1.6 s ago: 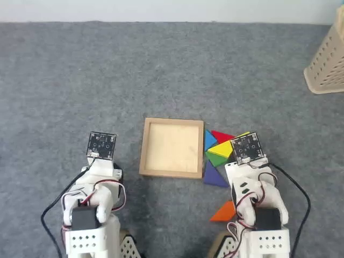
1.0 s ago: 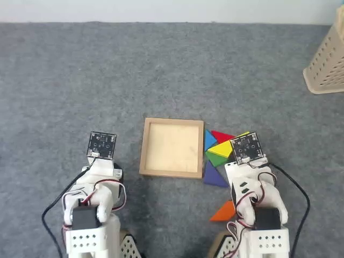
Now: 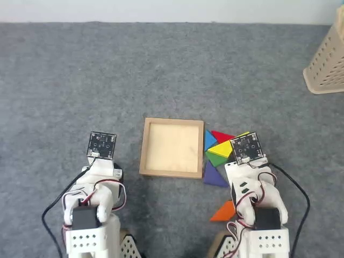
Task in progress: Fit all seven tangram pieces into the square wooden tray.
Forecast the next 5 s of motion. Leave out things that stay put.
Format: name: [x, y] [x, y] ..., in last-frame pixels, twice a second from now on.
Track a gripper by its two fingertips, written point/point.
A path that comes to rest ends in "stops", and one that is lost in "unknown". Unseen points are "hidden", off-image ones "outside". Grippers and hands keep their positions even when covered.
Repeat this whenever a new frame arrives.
large yellow triangle: [232, 148] [232, 148] [232, 148] [232, 148] [232, 148] [233, 149] [236, 152] [239, 155] [238, 156] [238, 156] [240, 155]
large red triangle: [231, 141] [231, 141] [231, 141] [231, 141] [231, 141] [232, 141] [235, 139] [239, 137] [239, 136] stops
right gripper: [242, 173]/[246, 172] [251, 173]/[255, 172] [259, 172]/[264, 172] [257, 158]/[261, 157] [239, 136]/[247, 134] [231, 136]/[243, 134] [234, 140]/[247, 139] [237, 144]/[252, 145] [237, 146]/[252, 147] [235, 148]/[250, 148] [236, 145]/[247, 144]

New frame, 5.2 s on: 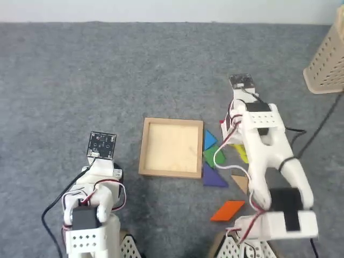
large yellow triangle: [243, 153] [243, 159] [242, 156] [242, 158] [232, 148] [207, 140] [176, 148] [174, 150] stops
large red triangle: [239, 133] [239, 133] [239, 132] hidden hidden [244, 126] stops
right gripper: [238, 140]/[246, 139] [236, 140]/[249, 137] [235, 153]/[248, 147] [239, 151]/[245, 147] [229, 141]/[234, 139] [204, 137]/[209, 134] [173, 145]/[178, 141] [178, 129]/[186, 124] [175, 134]/[185, 128] [172, 149]/[180, 142] [180, 152]/[188, 146]

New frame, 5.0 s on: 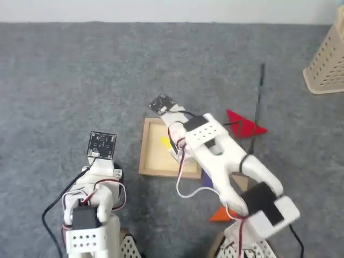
large yellow triangle: [174, 150] [171, 148] [169, 147] [169, 146] [170, 145] [173, 144] [175, 143] [177, 143] [179, 143] [180, 143] [178, 137]
right gripper: [180, 152]/[188, 146] [176, 144]/[184, 138] [181, 138]/[188, 133] [188, 134]/[194, 130] [183, 132]/[190, 128] [187, 132]/[194, 129] [201, 125]/[208, 123] [197, 131]/[203, 129] [193, 137]/[199, 134] [188, 142]/[195, 139] [183, 137]/[189, 134]

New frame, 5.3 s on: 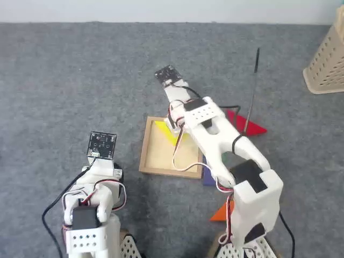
right gripper: [180, 132]/[187, 128] [230, 118]/[240, 114] [235, 131]/[247, 121] [239, 135]/[251, 125] [240, 129]/[253, 120] [241, 123]/[253, 116] [240, 119]/[253, 114] [229, 119]/[242, 114] [230, 117]/[242, 112] [230, 123]/[242, 117] [230, 130]/[242, 122]

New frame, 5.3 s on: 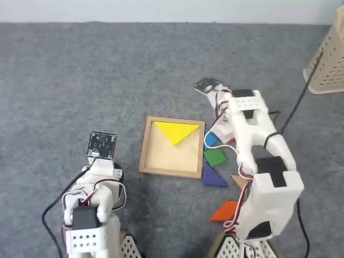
large red triangle: [241, 131] [242, 135] [244, 139] [243, 139] [241, 137] [240, 135] hidden hidden hidden [246, 126] [244, 126]
right gripper: [230, 134]/[241, 125] [231, 134]/[242, 124] [232, 133]/[244, 123] [234, 134]/[244, 125] [237, 137]/[245, 129] [239, 140]/[245, 133] [232, 137]/[238, 130] [229, 132]/[238, 124] [229, 126]/[241, 118] [231, 123]/[243, 116] [239, 122]/[246, 117]

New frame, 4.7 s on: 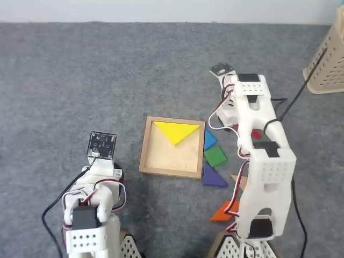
large red triangle: [246, 126] [241, 126] [217, 130] [166, 142] [162, 144] [162, 144] [160, 145] stops
small blue triangle: [210, 140] [210, 140] [210, 140] [210, 140] [210, 140] [210, 140] hidden hidden hidden [217, 137] [219, 135]
right gripper: [233, 124]/[246, 117] [238, 120]/[243, 118] [214, 121]/[220, 120] [161, 135]/[168, 134] [158, 135]/[170, 133] [171, 133]/[183, 131] [181, 137]/[191, 134] [189, 141]/[200, 136] [200, 145]/[210, 141] [212, 154]/[220, 149] [224, 183]/[227, 175]

